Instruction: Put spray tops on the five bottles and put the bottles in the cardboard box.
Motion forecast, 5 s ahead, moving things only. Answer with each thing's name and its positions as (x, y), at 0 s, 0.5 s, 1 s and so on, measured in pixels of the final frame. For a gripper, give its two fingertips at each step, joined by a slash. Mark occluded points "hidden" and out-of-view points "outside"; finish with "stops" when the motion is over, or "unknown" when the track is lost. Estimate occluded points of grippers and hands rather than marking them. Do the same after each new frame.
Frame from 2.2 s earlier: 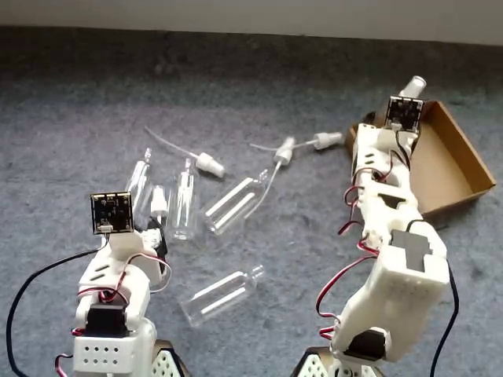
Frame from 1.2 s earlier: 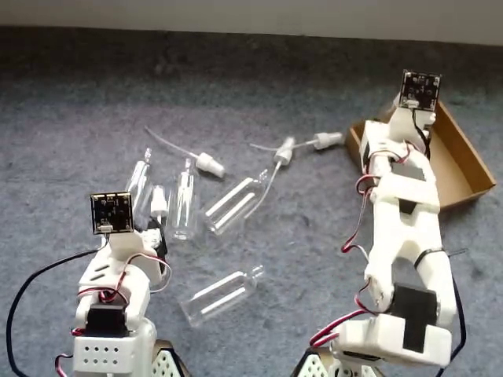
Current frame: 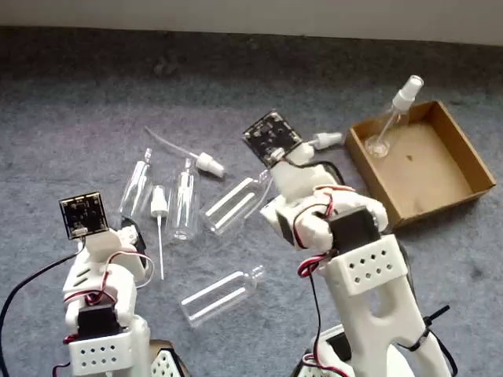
clear plastic bottle: (222, 297) (222, 297) hidden hidden hidden (234, 299) hidden hidden hidden hidden (307, 249)
right gripper: (284, 214)/(318, 192) (253, 281)/(256, 242) (247, 290)/(245, 252) (242, 299)/(234, 261) (236, 309)/(223, 271) (244, 311)/(236, 282) (262, 297)/(260, 268) (284, 279)/(286, 247) (301, 265)/(308, 230) (303, 264)/(314, 227) (304, 262)/(320, 223)

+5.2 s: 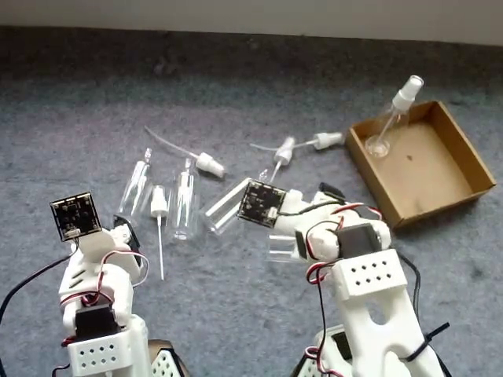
clear plastic bottle: (307, 249) (307, 249) (307, 249) (306, 247) (306, 245) (305, 244) (305, 243) (306, 241) (308, 242) hidden (320, 236)
right gripper: (305, 262)/(322, 221) (298, 245)/(335, 233) (296, 240)/(340, 247) (294, 237)/(335, 255) (292, 232)/(330, 257) (292, 229)/(327, 258) (292, 227)/(325, 258) (289, 224)/(320, 257) (287, 224)/(317, 257) (293, 228)/(323, 256) (300, 239)/(329, 254)

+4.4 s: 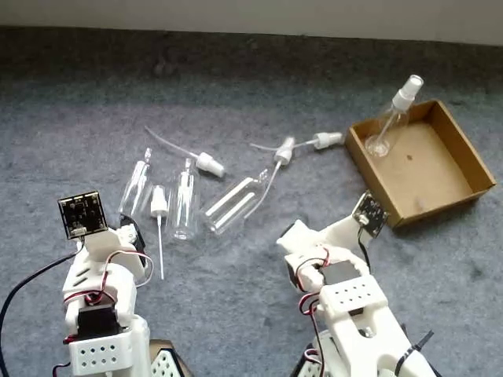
clear plastic bottle: hidden (318, 234) (325, 243) (316, 253) (308, 272) (308, 273) (308, 273) (307, 274) (307, 274) (307, 274) hidden
right gripper: (292, 226)/(322, 257) (299, 236)/(327, 253) (307, 251)/(336, 257) (304, 267)/(332, 259) (299, 287)/(325, 270) (299, 275)/(335, 248) (298, 263)/(345, 225) (297, 251)/(355, 203) (299, 264)/(348, 223) (299, 273)/(340, 240) (290, 283)/(326, 253)

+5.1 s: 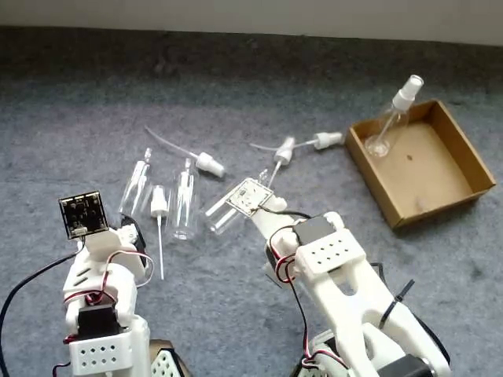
clear plastic bottle: hidden hidden hidden hidden (304, 283) hidden (304, 226) (314, 218) (314, 212) (312, 206) (307, 187)
left gripper: (105, 222)/(123, 214) (105, 222)/(123, 214) (105, 222)/(123, 214) (105, 222)/(123, 214) (105, 222)/(123, 214) (105, 222)/(123, 214) (105, 222)/(123, 215) (104, 219)/(125, 216) (98, 227)/(124, 228) (90, 232)/(116, 235) (97, 222)/(123, 227)
right gripper: (288, 286)/(324, 257) (289, 291)/(322, 263) (290, 291)/(322, 264) (291, 294)/(320, 270) (291, 288)/(315, 270) (282, 261)/(310, 243) (278, 222)/(318, 206) (287, 212)/(326, 201) (287, 206)/(327, 197) (286, 200)/(326, 192) (283, 178)/(323, 171)

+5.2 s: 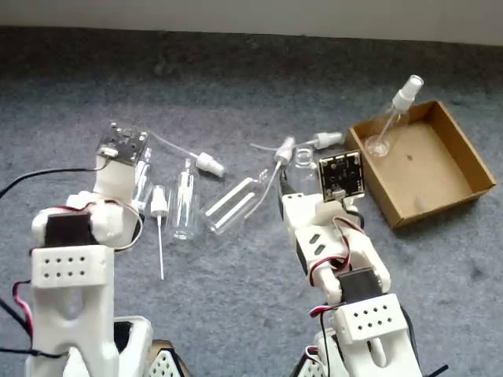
clear plastic bottle: (305, 179) (303, 190) (303, 190) (303, 194) (303, 197) (303, 197) (303, 197) (303, 197) (303, 197) (295, 196) (282, 194)
white spray top with tube: (160, 218) (160, 218) (160, 218) (159, 219) (159, 219) (159, 224) (161, 227) (160, 226) hidden hidden (206, 99)
clear plastic bottle: (137, 188) hidden hidden hidden hidden hidden hidden hidden (156, 194) hidden hidden
clear plastic bottle: (185, 202) (185, 202) (185, 202) (190, 202) (195, 203) (195, 203) (200, 204) stops
left gripper: (101, 218)/(126, 223) (129, 209)/(155, 215) (141, 199)/(169, 204) (143, 201)/(172, 207) (144, 203)/(175, 209) (145, 208)/(174, 214) (149, 210)/(177, 218) (154, 210)/(175, 217) (159, 183)/(180, 190) (168, 143)/(194, 149) (181, 104)/(214, 109)
right gripper: (282, 170)/(322, 163) (281, 182)/(320, 175) (281, 183)/(320, 175) (281, 187)/(319, 178) (281, 190)/(319, 181) (281, 190)/(319, 181) (281, 190)/(319, 181) (281, 190)/(319, 181) (281, 190)/(319, 181) (272, 187)/(310, 177) (258, 182)/(295, 171)

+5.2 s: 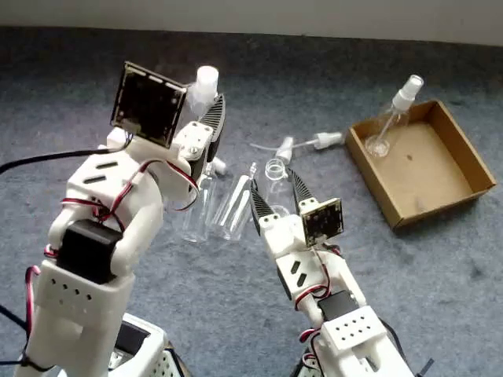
clear plastic bottle: (277, 193) (266, 193) (262, 192) stops
white spray top with tube: (206, 99) (224, 110) (238, 121) (250, 141) (252, 160) (252, 162) (252, 169) (254, 175) stops
left gripper: (186, 89)/(222, 93) (200, 98)/(242, 104) (216, 110)/(256, 116) (234, 131)/(264, 141) (239, 151)/(265, 160) (239, 154)/(265, 163) (239, 160)/(265, 169) (242, 164)/(267, 174) (246, 163)/(270, 176) (245, 165)/(271, 179) (236, 173)/(265, 186)
right gripper: (252, 180)/(288, 168) (240, 183)/(274, 165) (235, 185)/(268, 164) stops

